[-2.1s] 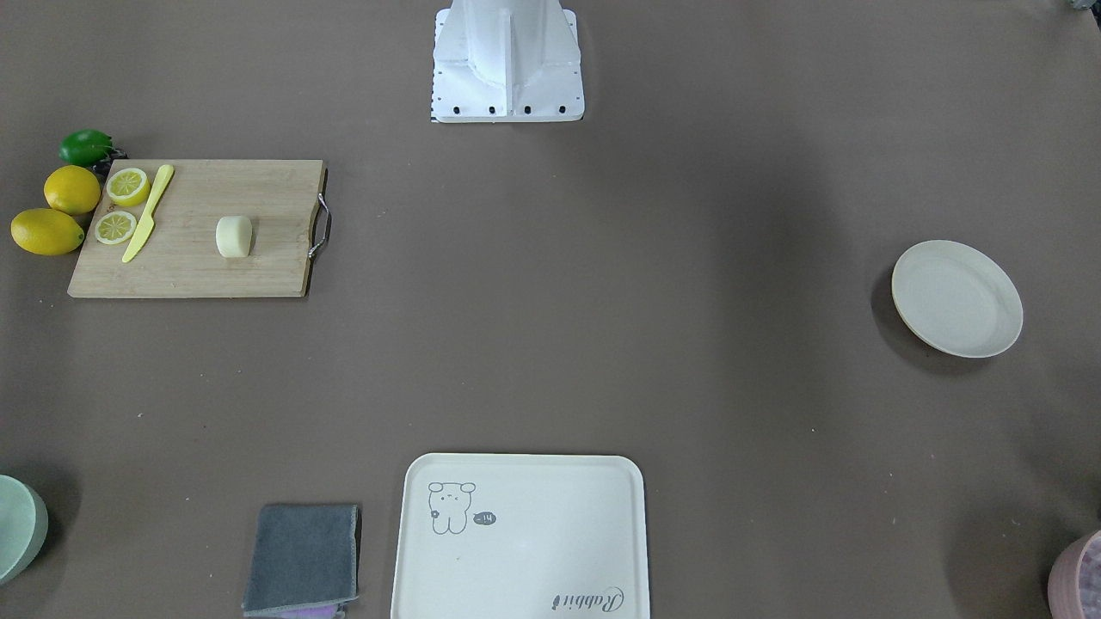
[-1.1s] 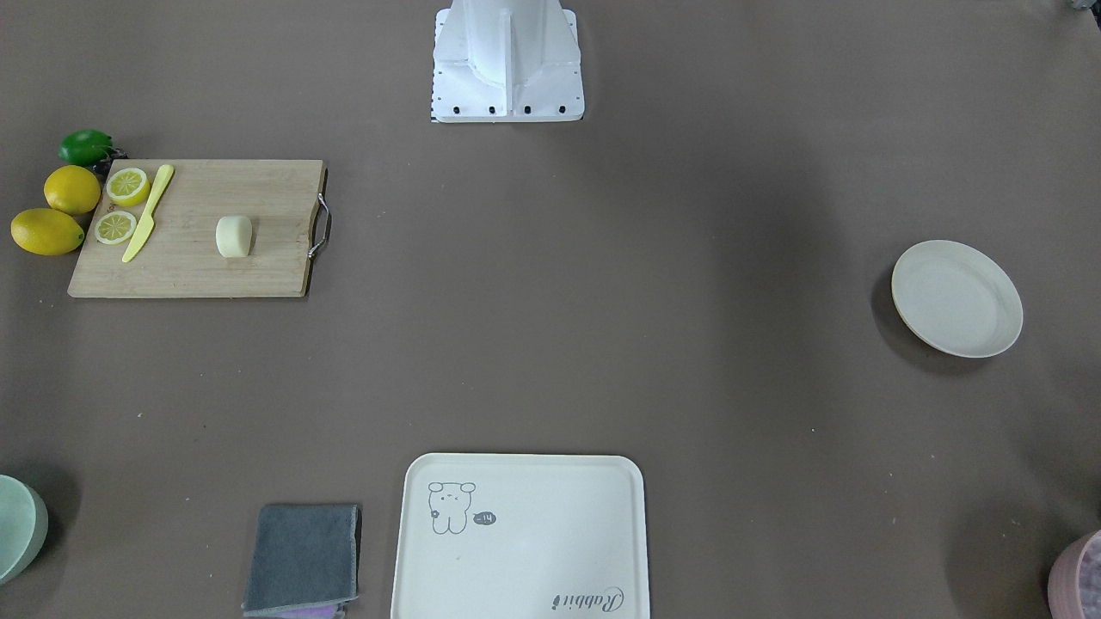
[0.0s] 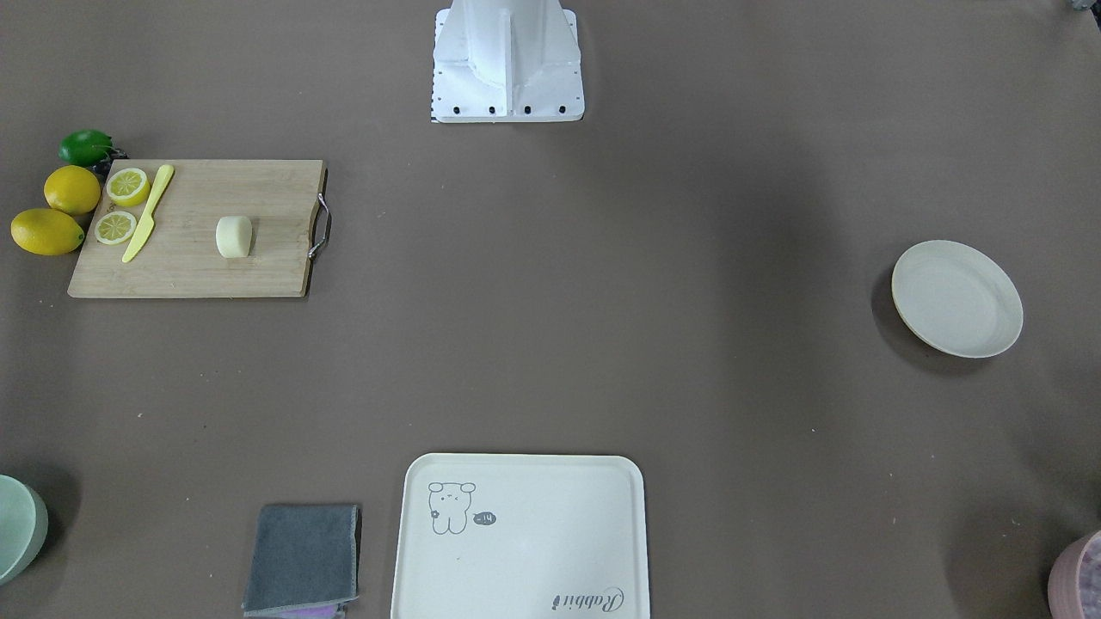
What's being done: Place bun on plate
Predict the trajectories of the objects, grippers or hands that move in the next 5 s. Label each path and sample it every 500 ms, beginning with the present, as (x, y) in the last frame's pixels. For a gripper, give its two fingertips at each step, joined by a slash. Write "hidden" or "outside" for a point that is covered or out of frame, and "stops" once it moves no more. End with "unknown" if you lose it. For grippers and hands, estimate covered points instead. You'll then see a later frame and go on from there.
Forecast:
round white plate: (957, 299) (957, 299) (957, 299) (957, 299) (957, 299) (955, 299) (942, 301) (906, 318) (871, 335) (767, 338) (594, 322)
robot's left gripper: outside outside/(1068, 296) (1083, 318)/(1023, 305) (1052, 324)/(1001, 308) (1028, 322)/(989, 310) (1017, 321)/(985, 311) (1001, 318)/(996, 317) (989, 325)/(986, 324) (972, 340)/(969, 339) (842, 347)/(840, 347) (659, 319)/(656, 319)

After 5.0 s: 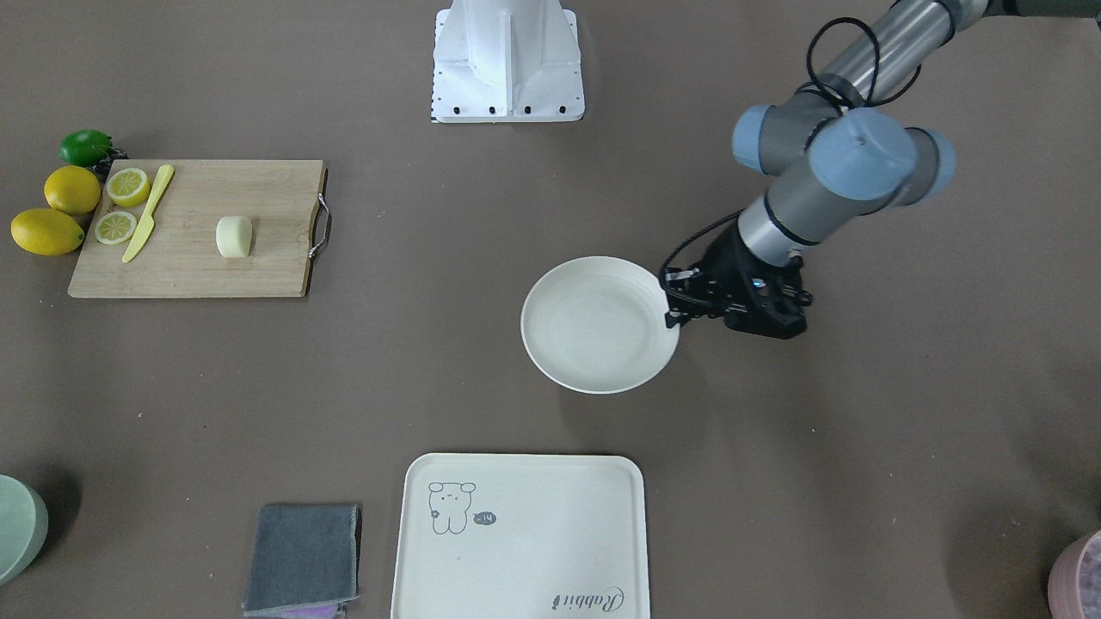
round white plate: (600, 325) (527, 289) (514, 283) (508, 281) stops
pale cream bun: (234, 237) (234, 237) (234, 237) (234, 237) (234, 237) (234, 237) (234, 237) (233, 237) (232, 237) (231, 239) (283, 249)
robot's left gripper: (672, 323)/(669, 323) (580, 282)/(577, 281) (577, 276)/(553, 271) (647, 304)/(591, 291) (797, 349)/(737, 334) (881, 362)/(817, 348) (904, 349)/(839, 336) (915, 349)/(850, 337) (925, 351)/(859, 341) stops
robot's right gripper: outside outside outside outside (99, 322)/(22, 333) (228, 271)/(163, 280) (271, 243)/(210, 250) (263, 238)/(204, 244) (252, 240)/(209, 244) (252, 236)/(240, 237) (274, 244)/(267, 245)

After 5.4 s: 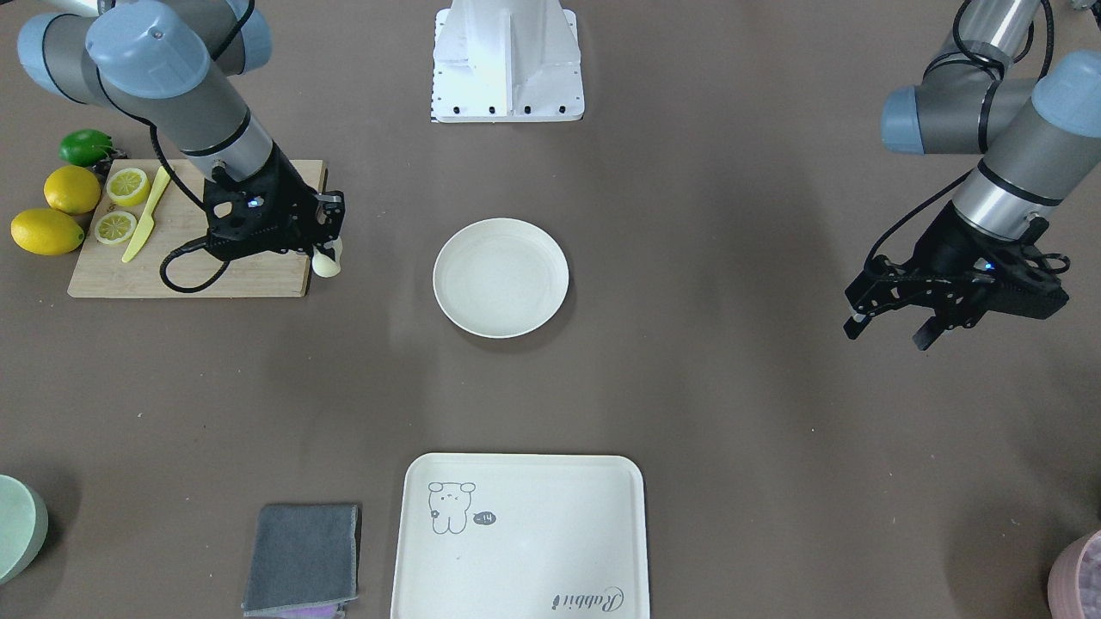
pale cream bun: (325, 256) (401, 270) (473, 283) (498, 272) (505, 274) (505, 282) (503, 289) stops
robot's left gripper: (916, 346)/(852, 335) (899, 341)/(836, 328) (897, 345)/(834, 333) (895, 345)/(833, 333) (883, 343)/(821, 330) (878, 342)/(816, 328) (875, 343)/(813, 329) (945, 359)/(882, 351) outside outside outside
robot's right gripper: (330, 258)/(322, 260) (419, 274)/(414, 276) (479, 287)/(474, 290) (515, 272)/(509, 276) (524, 249)/(479, 275) (521, 228)/(467, 261) (522, 226)/(468, 260) (427, 288)/(361, 315) (272, 342)/(191, 365) (116, 359)/(27, 375) (8, 350)/outside

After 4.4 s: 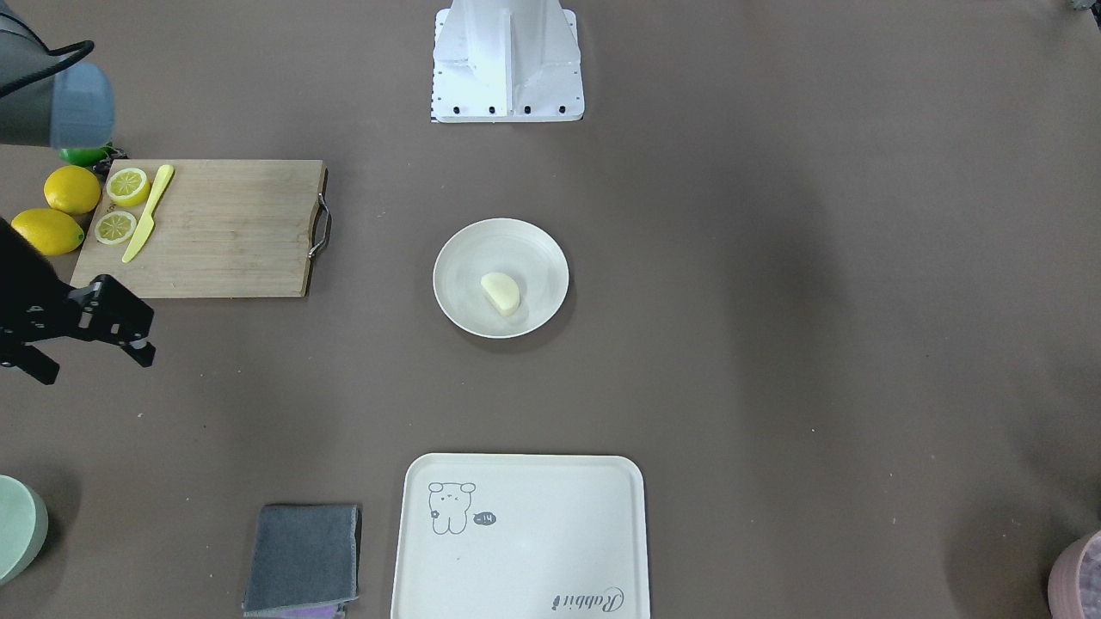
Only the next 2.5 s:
robot's right gripper: (148, 359)/(60, 375) (22, 353)/outside outside outside outside outside

